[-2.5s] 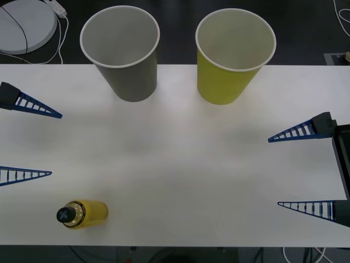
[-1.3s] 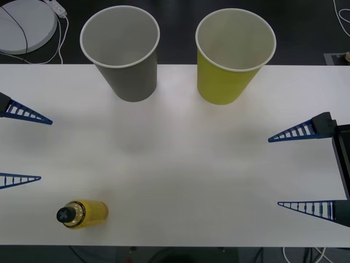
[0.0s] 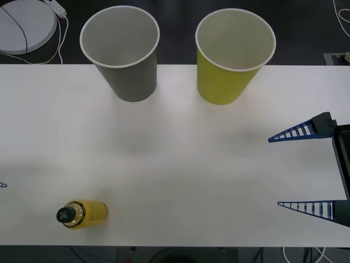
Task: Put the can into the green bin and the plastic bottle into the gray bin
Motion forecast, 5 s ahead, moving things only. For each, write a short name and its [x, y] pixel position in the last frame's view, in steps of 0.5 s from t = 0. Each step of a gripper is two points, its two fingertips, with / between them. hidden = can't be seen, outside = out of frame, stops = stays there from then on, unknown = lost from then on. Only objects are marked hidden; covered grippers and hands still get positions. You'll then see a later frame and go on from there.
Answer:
robot's left gripper: outside/[5, 189] outside outside/[7, 215] [33, 256]/[35, 208] [52, 252]/[51, 206] [66, 245]/[63, 201] [80, 241]/[75, 197] [93, 236]/[87, 193] [100, 232]/[92, 190] [98, 221]/[95, 204] [99, 217]/[97, 206]

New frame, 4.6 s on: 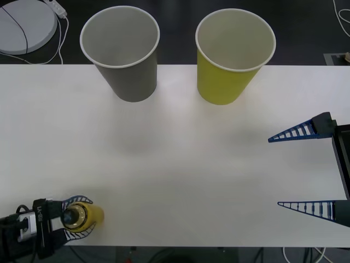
yellow plastic bottle with black cap: [83, 216] [80, 214] [76, 211] [68, 198] [58, 186] [46, 175] [30, 165] [24, 151] [16, 145] [9, 130] [4, 114]
robot's left gripper: [98, 218]/[96, 207] [99, 216]/[97, 205] [94, 214]/[92, 202] [85, 202]/[82, 191] [76, 179]/[71, 169] [64, 169]/[58, 160] [48, 156]/[41, 148] [42, 140]/[33, 133] [33, 134]/[26, 126] [29, 119]/[22, 112] [28, 104]/[21, 96]

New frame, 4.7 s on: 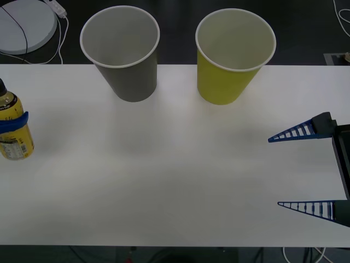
yellow plastic bottle with black cap: [8, 123] [1, 106] [0, 87] [0, 68] [10, 52] [22, 38] [34, 28] [54, 17] [74, 9] [94, 3] [102, 2]
robot's left gripper: [29, 112]/[22, 105] [20, 96]/[14, 88] [7, 82]/[1, 74] [16, 64]/[10, 56] [35, 49]/[30, 41] [48, 38]/[43, 30] [61, 29]/[56, 21] [78, 18]/[74, 11] [98, 5]/outside outside outside

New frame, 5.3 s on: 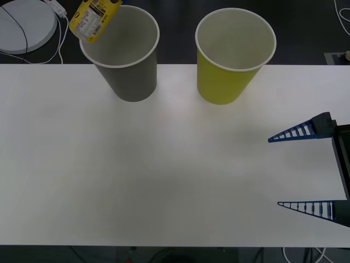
yellow plastic bottle with black cap: [104, 3] [115, 22] [127, 45] [132, 55] [135, 57] stops
robot's left gripper: [127, 1]/outside [134, 4]/outside [140, 11]/outside [138, 12]/outside [123, 23]/outside [100, 43]/[86, 16] [83, 64]/[78, 34] [85, 73]/[81, 42] [79, 91]/[74, 54] [60, 121]/[60, 75] [50, 152]/[55, 101]

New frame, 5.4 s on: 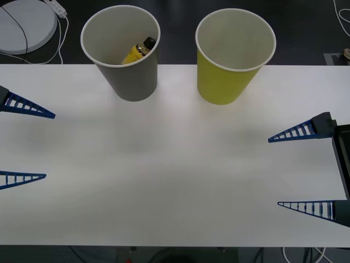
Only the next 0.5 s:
robot's left gripper: [45, 173]/[54, 118] [46, 184]/[55, 129]

